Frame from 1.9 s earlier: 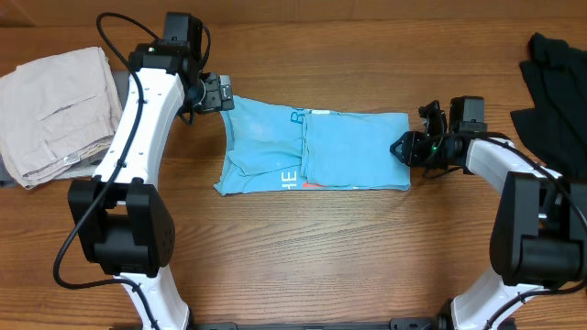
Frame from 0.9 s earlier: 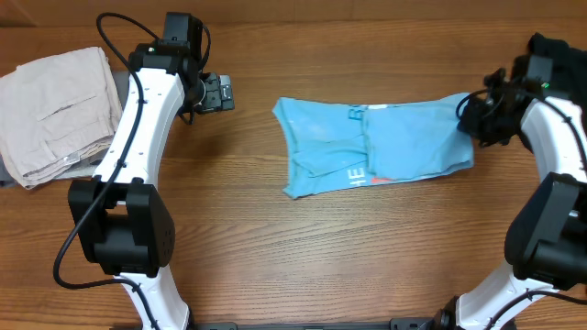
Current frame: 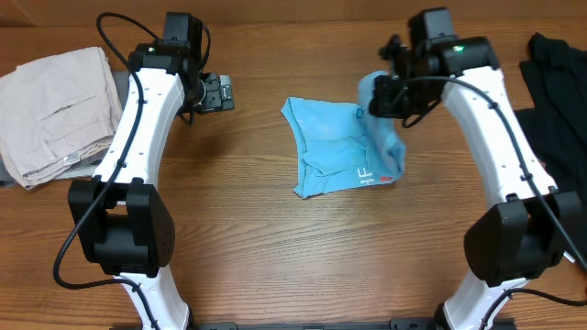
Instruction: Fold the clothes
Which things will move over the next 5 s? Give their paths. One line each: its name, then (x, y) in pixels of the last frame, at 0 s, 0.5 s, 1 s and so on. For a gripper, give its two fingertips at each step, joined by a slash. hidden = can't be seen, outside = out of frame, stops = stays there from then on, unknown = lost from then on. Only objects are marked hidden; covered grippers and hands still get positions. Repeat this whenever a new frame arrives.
light blue printed T-shirt: (346, 143) (337, 144) stops
robot's left gripper: (181, 112)/(225, 103) (181, 112)/(225, 103) (181, 112)/(225, 103) (181, 112)/(225, 103) (181, 111)/(225, 103) (181, 112)/(225, 103) (181, 112)/(225, 103) (181, 112)/(225, 103) (181, 112)/(225, 103) (181, 112)/(225, 103) (188, 101)/(231, 92)
robot's right gripper: (369, 112)/(370, 112) (331, 117)/(334, 117) (297, 129)/(319, 124) (360, 105)/(360, 105) (358, 106)/(358, 106) (362, 115)/(362, 115) (391, 115)/(391, 115) (378, 161)/(378, 161) (382, 169)/(382, 169) (397, 132)/(424, 145) (402, 135)/(436, 149)

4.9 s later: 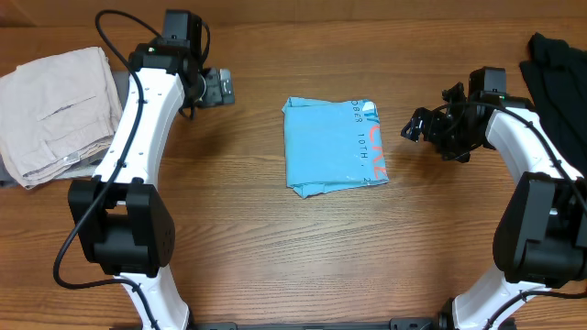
light blue printed T-shirt: (333, 147) (333, 147) (333, 147) (333, 147) (333, 147) (332, 147) (331, 147) (325, 144) (263, 129) (276, 131) (286, 133)
robot's left gripper: (182, 103)/(225, 94) (255, 110)/(292, 111) (305, 139)/(329, 168) (292, 161)/(310, 190) (297, 173)/(310, 191) (315, 127)/(329, 132) (320, 142)/(322, 142) (309, 139)/(310, 140) (234, 129)/(234, 129) (267, 138)/(269, 138) (236, 120)/(268, 125)

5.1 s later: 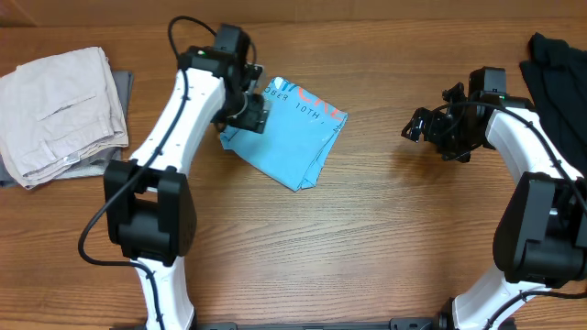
light blue printed T-shirt: (286, 133) (286, 133) (286, 133) (286, 133) (287, 135) (275, 134) (230, 123) (184, 112) (128, 103) (90, 101) (63, 120)
robot's left gripper: (228, 121)/(259, 128) (230, 121)/(257, 136) (243, 134)/(253, 138) (234, 131)/(258, 144) (230, 137)/(255, 148) (243, 143)/(244, 143) (190, 120)/(190, 120) (145, 103)/(147, 103) (96, 84)/(97, 84) (41, 78)/(45, 78) outside/(17, 108)

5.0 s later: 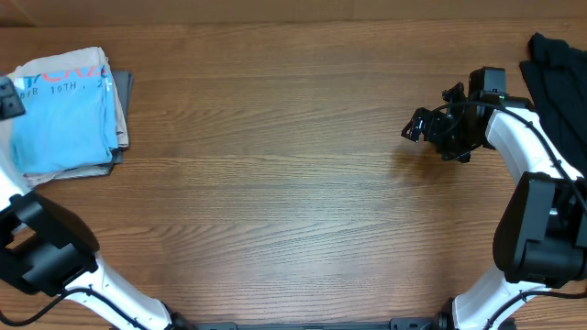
robot's left gripper: outside/(17, 108) (40, 98)/(42, 96) (93, 75)/(93, 75) (120, 103)/(121, 102) (102, 64)/(102, 64) (95, 73)/(95, 73) (100, 71)/(100, 71) (46, 89)/(46, 89) (48, 93)/(48, 93) (135, 26)/(138, 25) (165, 114)/(165, 114)

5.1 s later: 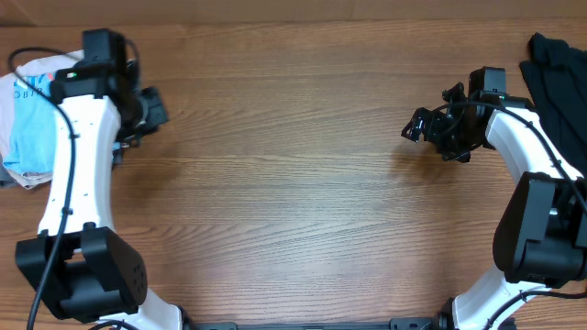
robot's left gripper: (150, 129)/(150, 129) (83, 147)/(84, 147) (98, 152)/(98, 152) (97, 142)/(97, 141) (111, 153)/(111, 153) (67, 98)/(68, 97) (58, 107)/(100, 79) (63, 113)/(104, 84) stops
robot's right gripper: (403, 135)/(437, 149) (403, 135)/(437, 149) (403, 135)/(437, 149) (403, 135)/(437, 149) (403, 135)/(437, 149) (403, 135)/(437, 149) (403, 135)/(437, 149) (403, 135)/(437, 149) (402, 134)/(437, 148) (431, 95)/(477, 100) (445, 197)/(506, 166)

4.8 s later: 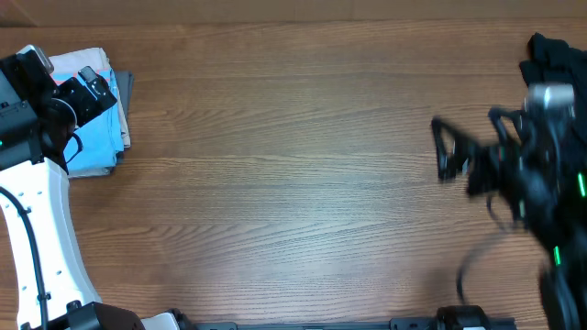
robot's left gripper: (63, 113)/(104, 84) (63, 113)/(104, 84) (63, 113)/(104, 84) (63, 113)/(104, 84) (63, 113)/(104, 84) (63, 113)/(104, 84) (63, 113)/(104, 84) (63, 113)/(104, 84) (63, 113)/(104, 84) (82, 95)/(129, 72) (100, 132)/(160, 122)
robot's right gripper: (434, 126)/(490, 113) (451, 243)/(512, 212) (419, 215)/(473, 189) (407, 191)/(456, 173) (413, 185)/(460, 178) (417, 187)/(463, 185) stops

